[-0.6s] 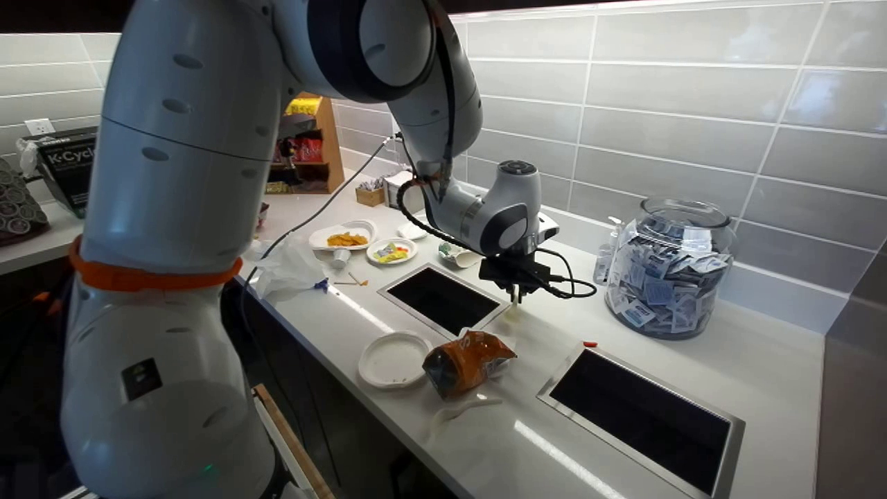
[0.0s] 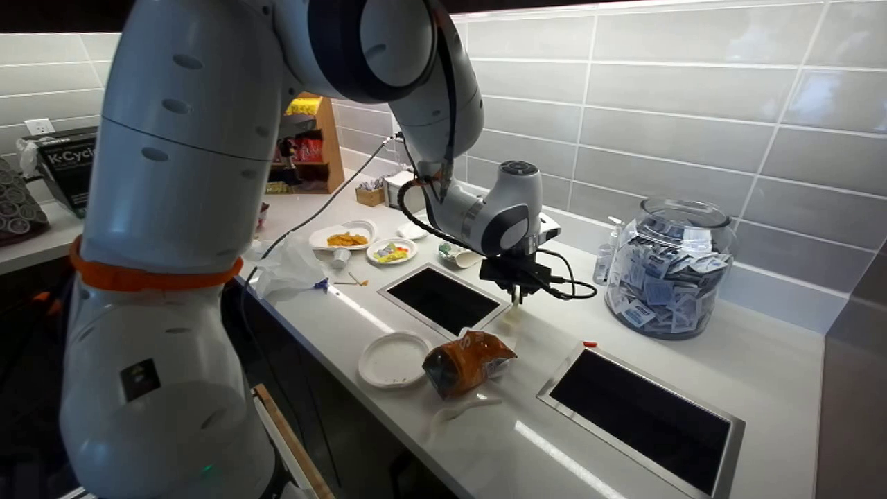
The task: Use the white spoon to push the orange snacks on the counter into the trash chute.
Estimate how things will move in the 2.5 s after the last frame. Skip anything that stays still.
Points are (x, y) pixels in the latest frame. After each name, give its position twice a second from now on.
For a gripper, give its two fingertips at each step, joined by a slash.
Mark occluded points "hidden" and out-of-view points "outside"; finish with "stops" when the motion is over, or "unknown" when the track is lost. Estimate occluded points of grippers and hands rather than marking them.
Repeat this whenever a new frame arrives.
gripper: (520, 301)/(515, 300) (529, 302)/(507, 298) (535, 300)/(499, 293) (529, 297)/(494, 287) (504, 293)/(468, 281) (491, 287)/(452, 275)

